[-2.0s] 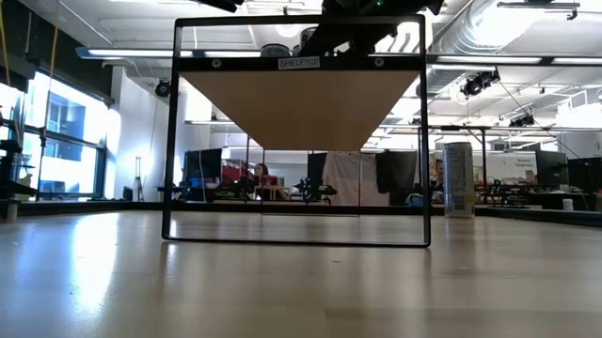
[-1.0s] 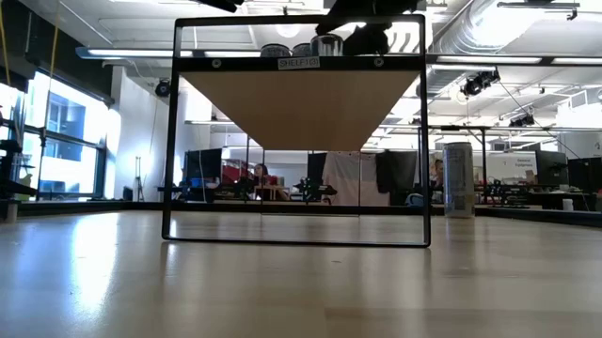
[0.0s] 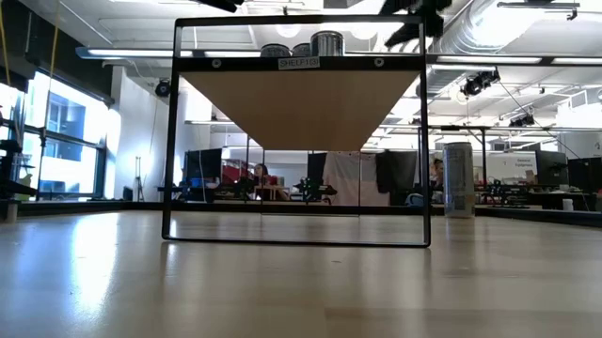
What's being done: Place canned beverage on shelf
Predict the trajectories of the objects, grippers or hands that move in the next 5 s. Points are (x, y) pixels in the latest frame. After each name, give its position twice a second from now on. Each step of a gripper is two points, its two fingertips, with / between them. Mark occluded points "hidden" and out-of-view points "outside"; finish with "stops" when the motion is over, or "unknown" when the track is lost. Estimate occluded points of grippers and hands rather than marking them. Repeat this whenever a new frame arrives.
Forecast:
short silver tin can: (327, 51) (327, 51) (327, 51) (327, 51) (325, 51) (322, 51) (319, 52) (319, 52) (319, 52) (307, 52) (283, 54)
robot's right gripper: (374, 18)/(382, 43) (377, 37)/(384, 74) (371, 23)/(372, 50) (369, 73)/(369, 74) (347, 74)/(347, 74) (344, 76)/(344, 76) (334, 81)/(334, 81) (340, 73)/(340, 73) (339, 71)/(339, 71) (333, 64)/(333, 64) (297, 74)/(297, 74)

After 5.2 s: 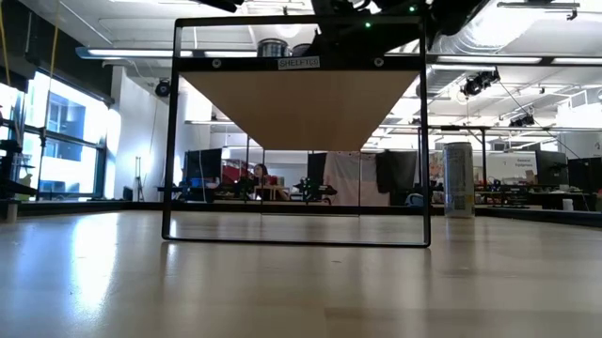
robot's left gripper: (236, 11)/(242, 4) (236, 11)/(242, 4) (236, 11)/(242, 4) (239, 5)/outside outside (199, 13)/outside (204, 26)/outside (205, 24)/outside stops
robot's right gripper: (287, 73)/(287, 73) (286, 79)/(286, 79) (308, 67)/(308, 67) (373, 29)/(373, 29) (386, 8)/(386, 8) (385, 15)/(385, 15) (386, 13)/(386, 13) outside outside/(373, 6) outside outside

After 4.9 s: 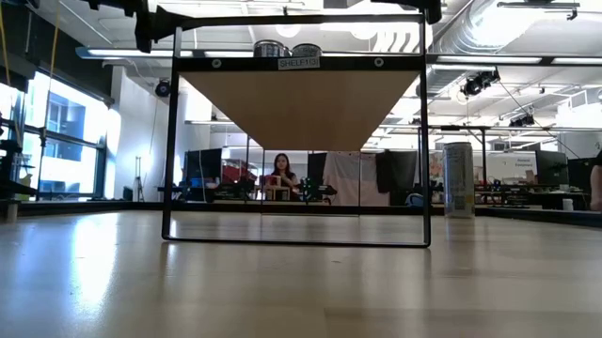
robot's left gripper: (205, 22)/outside (206, 18)/outside (206, 22)/outside (206, 24)/outside (206, 24)/outside (205, 27)/outside (205, 30)/outside (205, 30)/outside (205, 25)/outside (206, 18)/outside outside
robot's right gripper: outside outside/(353, 19) outside/(541, 0) outside outside outside outside outside outside outside outside

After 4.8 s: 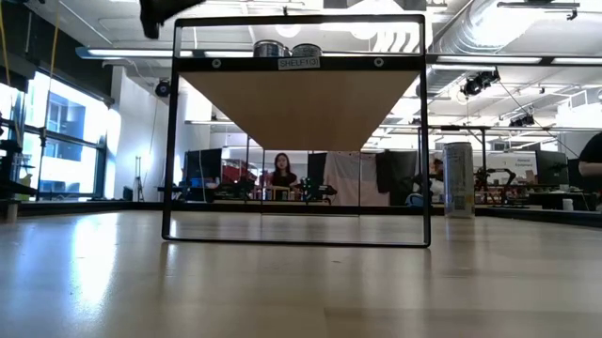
tall silver beverage can: hidden hidden hidden hidden (301, 1) (301, 2) (301, 2) (301, 2) (302, 2) (305, 7) (271, 0)
robot's left gripper: outside outside outside outside outside outside (292, 2)/outside (300, 16)/outside (302, 9)/outside (298, 16)/(297, 5) outside
robot's right gripper: outside outside outside outside outside outside outside outside outside outside/(339, 1) outside

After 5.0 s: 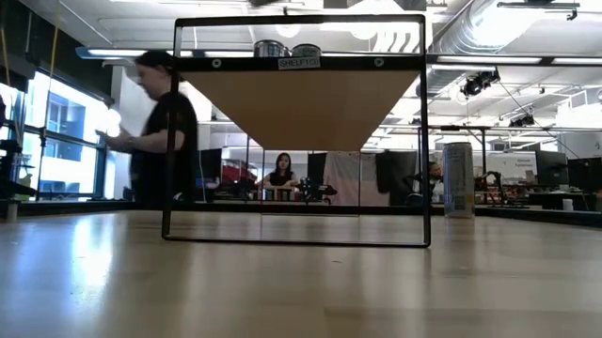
tall silver beverage can: (271, 0) hidden (299, 17) (320, 24) (334, 28) (334, 30) (334, 31) (330, 31) (327, 31) (325, 31) (315, 30)
robot's left gripper: outside outside (305, 22)/(308, 3) (316, 53)/(322, 37) (322, 66)/(327, 52) (321, 68)/(327, 54) (320, 70)/(326, 57) (320, 74)/(326, 63) (318, 77)/(327, 62) (318, 77)/(327, 63) (317, 82)/(327, 65)
robot's right gripper: outside outside outside/(370, 11) outside/(362, 26) outside/(363, 24) (372, 22)/(378, 44) (366, 51)/(366, 51) (357, 40)/(357, 40) (351, 29)/(351, 29) stops

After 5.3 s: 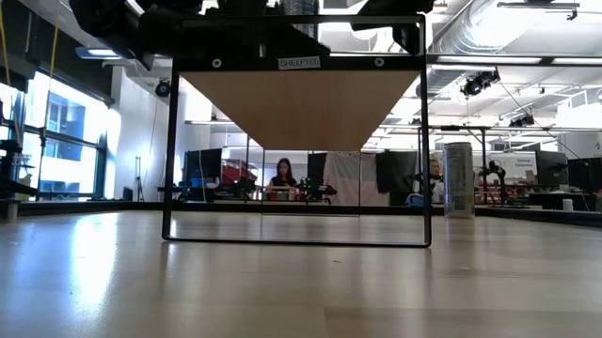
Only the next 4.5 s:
tall silver beverage can: (300, 29) (295, 28) (295, 28) (295, 28) (295, 28) (295, 28) (295, 28) (295, 32) (295, 38) (295, 42)
robot's left gripper: (315, 80)/(328, 58) (289, 68)/(297, 46) (250, 53)/(251, 17) (225, 59)/(227, 18) (221, 65)/(227, 22) (218, 69)/(224, 27) (218, 71)/(226, 30) stops
robot's right gripper: (351, 26)/(351, 26) (350, 25)/(350, 25) (351, 20)/(351, 20) (358, 31)/(358, 31) (321, 20)/(321, 20) (300, 33)/(300, 33) (288, 36)/(288, 36) (283, 38)/(283, 38) (283, 51)/(283, 51) (282, 61)/(282, 61)

